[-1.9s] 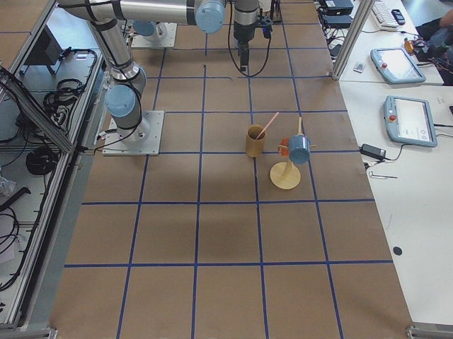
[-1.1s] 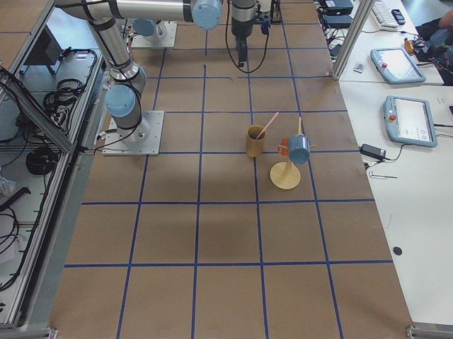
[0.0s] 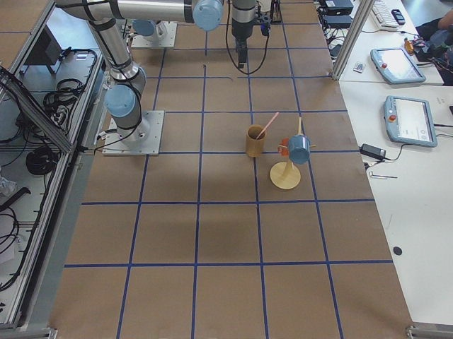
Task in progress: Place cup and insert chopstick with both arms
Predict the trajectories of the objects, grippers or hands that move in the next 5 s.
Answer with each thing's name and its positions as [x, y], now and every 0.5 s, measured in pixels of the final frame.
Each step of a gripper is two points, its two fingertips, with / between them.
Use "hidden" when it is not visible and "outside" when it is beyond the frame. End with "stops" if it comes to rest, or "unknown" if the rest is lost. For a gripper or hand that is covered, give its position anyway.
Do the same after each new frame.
robot's left gripper: outside outside outside outside outside/[252, 1] outside/[247, 6] [243, 0]/[243, 9] [240, 9]/[241, 17] [238, 17]/[239, 25] [238, 22]/[238, 28] [239, 27]/[239, 28]
robot's right gripper: [239, 53]/[241, 68] [239, 53]/[241, 68] [241, 58]/[242, 73] [246, 81]/[250, 98] [257, 96]/[263, 112] [266, 108]/[271, 122] [269, 113]/[272, 123] [272, 116]/[273, 121] [273, 117]/[274, 121] [275, 117]/[276, 118] [277, 115]/[277, 116]

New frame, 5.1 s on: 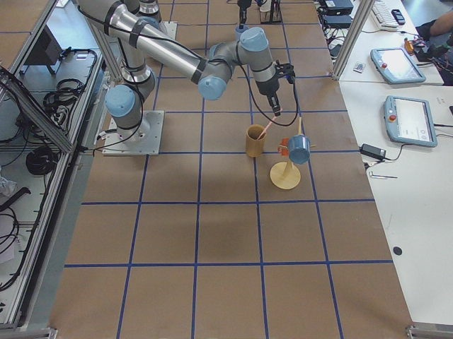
light blue cup: [242, 35] hidden hidden [262, 69] [263, 69] [265, 67] stops
pink chopstick: [265, 129] [266, 121] [267, 110] [268, 96] [267, 84] [266, 74] [266, 64] [268, 55] [271, 47] stops
robot's left gripper: [241, 28]/[241, 28] [250, 35]/[250, 35] [258, 53]/[258, 53] [257, 61]/[257, 61] [261, 58]/[261, 58] [262, 57]/[262, 57] [262, 46]/[269, 53] [266, 11]/[272, 19] outside stops
robot's right gripper: [278, 114]/[278, 115] [280, 106]/[281, 107] [283, 94]/[284, 95] [285, 83]/[285, 85] [283, 63]/[283, 64] [281, 54]/[280, 56] [280, 53]/[280, 55] [284, 42]/[284, 44] [284, 26]/[284, 28] stops

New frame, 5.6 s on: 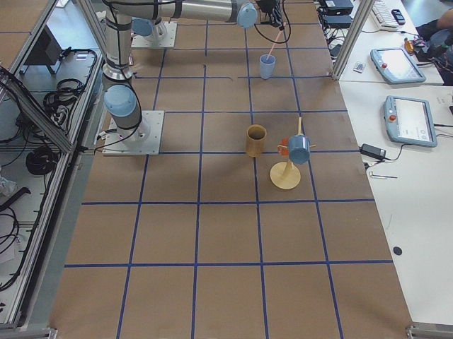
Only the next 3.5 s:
pink chopstick: [273, 46] [275, 60] stops
robot's right gripper: [283, 29]/[283, 30] [282, 23]/[282, 32] [274, 24]/[273, 37] [259, 41]/[258, 54] [246, 47]/[246, 60] [241, 50]/[243, 65] [238, 53]/[239, 68] [238, 53]/[239, 68]

